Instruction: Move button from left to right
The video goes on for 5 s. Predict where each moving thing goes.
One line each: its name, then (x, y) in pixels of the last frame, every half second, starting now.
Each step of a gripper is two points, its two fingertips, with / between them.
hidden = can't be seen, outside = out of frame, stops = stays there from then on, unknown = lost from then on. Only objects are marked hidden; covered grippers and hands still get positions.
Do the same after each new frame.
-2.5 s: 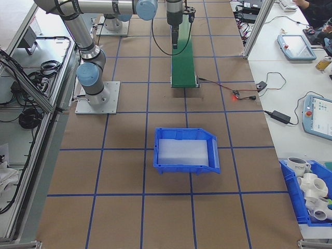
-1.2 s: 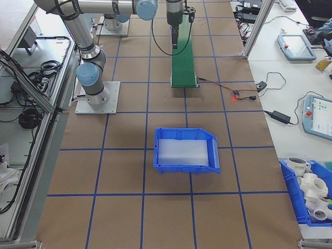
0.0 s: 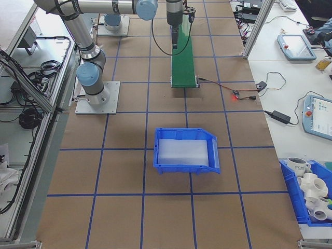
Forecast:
right gripper (near arm): (175, 49)/(175, 46) (175, 49)/(175, 46) (175, 49)/(175, 46) (176, 49)/(176, 47) (176, 51)/(176, 48) (182, 58)/(182, 55) (188, 64)/(188, 61) (189, 65)/(189, 62) (190, 66)/(190, 63) (190, 65)/(190, 62) (188, 61)/(188, 58)

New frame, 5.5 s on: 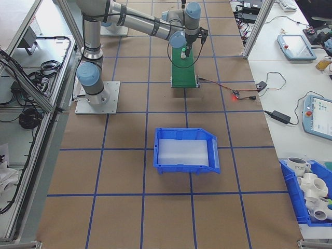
green-capped push button: (183, 53) (183, 59) (185, 64) (188, 68) (194, 77) (189, 102) (188, 121) (188, 138) (187, 153) stops
right gripper (near arm): (187, 57)/(187, 54) (186, 63)/(186, 60) (187, 68)/(187, 65) (190, 72)/(190, 69) (197, 82)/(197, 79) (193, 108)/(189, 103) (192, 125)/(186, 121) (192, 140)/(184, 137) (192, 151)/(183, 149) (191, 122)/(184, 122) (189, 94)/(185, 95)

